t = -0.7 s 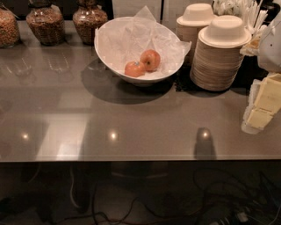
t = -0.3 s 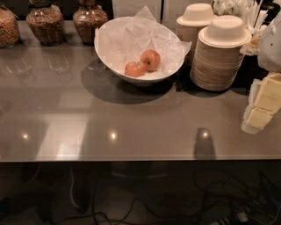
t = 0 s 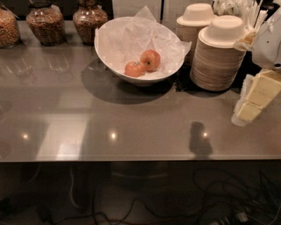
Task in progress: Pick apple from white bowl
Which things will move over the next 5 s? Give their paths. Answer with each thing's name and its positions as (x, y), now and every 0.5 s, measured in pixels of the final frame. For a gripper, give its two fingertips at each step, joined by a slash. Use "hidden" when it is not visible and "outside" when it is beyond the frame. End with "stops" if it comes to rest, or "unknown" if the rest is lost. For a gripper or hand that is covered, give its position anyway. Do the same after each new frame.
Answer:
robot gripper with yellow fingers: (238, 123)/(234, 46) (202, 99)/(203, 28) (176, 79)/(178, 12) (162, 70)/(161, 6) (159, 65)/(157, 3) (161, 64)/(158, 5) (159, 62)/(156, 13) (155, 65)/(153, 24) (152, 69)/(150, 34) (150, 72)/(147, 41) (148, 72)/(147, 42)

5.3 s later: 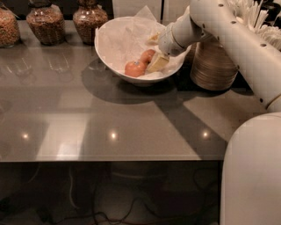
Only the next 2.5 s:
robot gripper with yellow fingers: (148, 73)/(146, 43) (147, 72)/(146, 45) (147, 72)/(146, 47) (147, 72)/(145, 48) (148, 70)/(144, 46) (148, 68)/(144, 44)

